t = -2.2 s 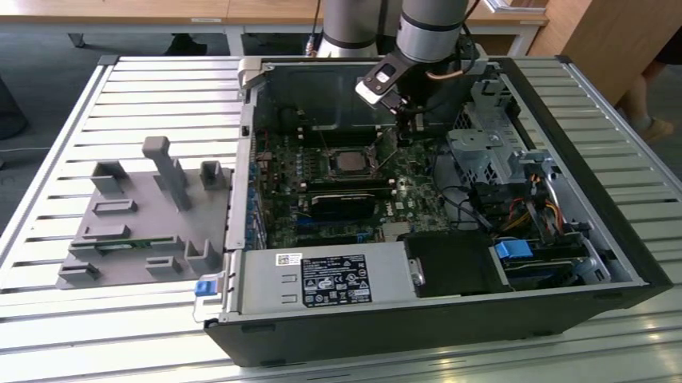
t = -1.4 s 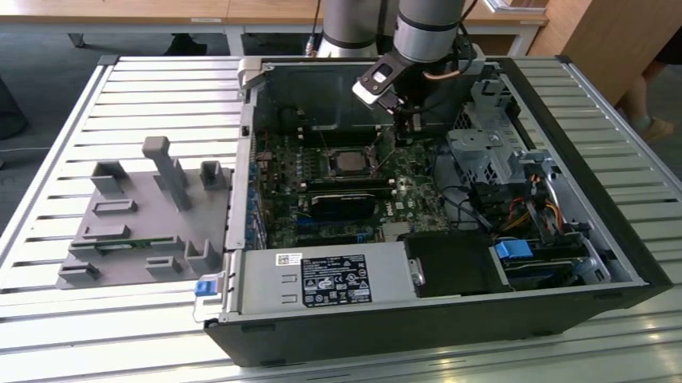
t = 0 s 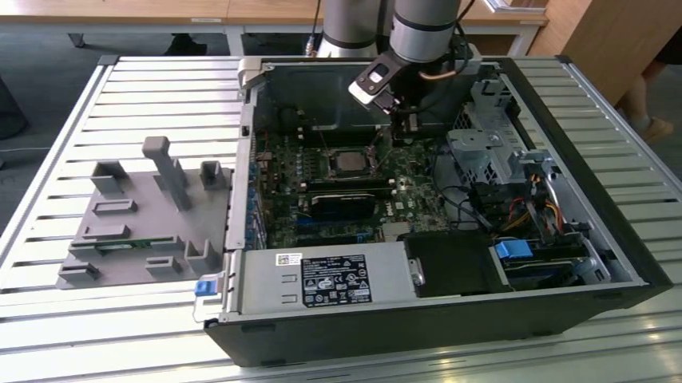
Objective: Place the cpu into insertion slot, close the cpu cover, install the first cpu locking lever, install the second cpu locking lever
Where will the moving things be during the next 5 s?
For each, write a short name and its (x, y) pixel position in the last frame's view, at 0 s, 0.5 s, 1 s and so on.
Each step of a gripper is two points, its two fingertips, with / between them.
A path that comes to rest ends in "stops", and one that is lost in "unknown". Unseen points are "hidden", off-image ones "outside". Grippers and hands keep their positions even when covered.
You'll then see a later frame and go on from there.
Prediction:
gripper: (401, 160)/(401, 159) (400, 160)/(400, 159) (398, 160)/(398, 160) (395, 161)/(395, 160) (391, 161)/(391, 161) (387, 162)/(387, 161) (385, 162)/(385, 161) (383, 162)/(382, 162) stops

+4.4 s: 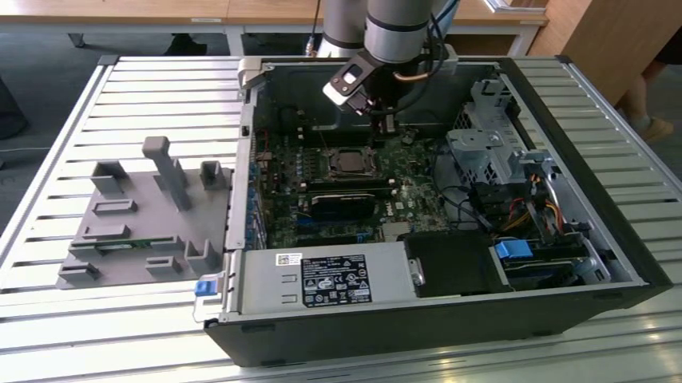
metal CPU locking lever: (372, 159) (371, 159) (369, 159) (367, 159) (366, 159) (363, 161) (361, 162) (358, 164) (356, 166) stops
gripper: (382, 162)/(381, 162) (380, 163)/(380, 162) (376, 164)/(376, 163) (373, 164)/(373, 164) (369, 166)/(369, 165) (366, 168)/(366, 168) (361, 170)/(361, 170) (355, 172)/(355, 172) (352, 174)/(352, 173) (348, 176)/(348, 175) (347, 177)/(347, 176)

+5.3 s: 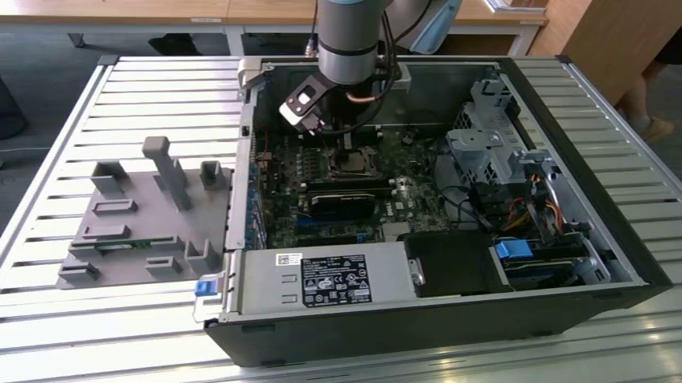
gripper: (347, 178)/(347, 177) (347, 178)/(347, 178) (347, 178)/(347, 177) (348, 176)/(348, 175) (348, 171)/(348, 170) (353, 171)/(352, 170) (358, 170)/(358, 169) stops

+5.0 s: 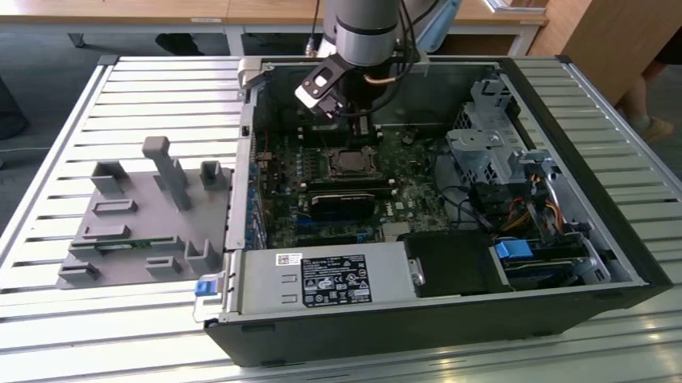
gripper: (359, 166)/(359, 165) (360, 160)/(360, 159) (360, 152)/(360, 152) stops

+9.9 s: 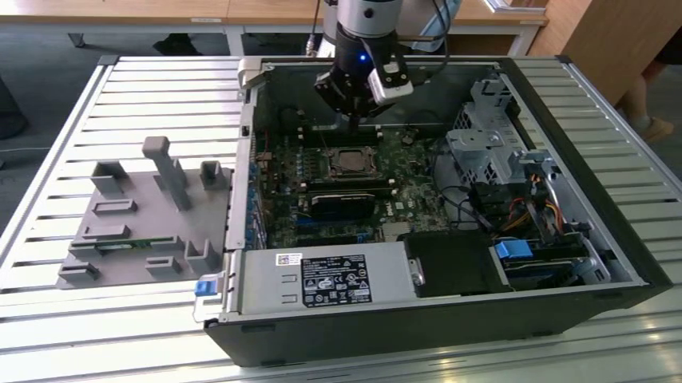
gripper: (357, 150)/(356, 150) (357, 150)/(356, 150) (357, 150)/(356, 150) (357, 150)/(356, 150) (356, 150)/(355, 150) (355, 150)/(355, 150) (351, 151)/(350, 151) (348, 151)/(347, 151) (346, 151)/(346, 151) (345, 150)/(344, 150) (336, 151)/(336, 151)

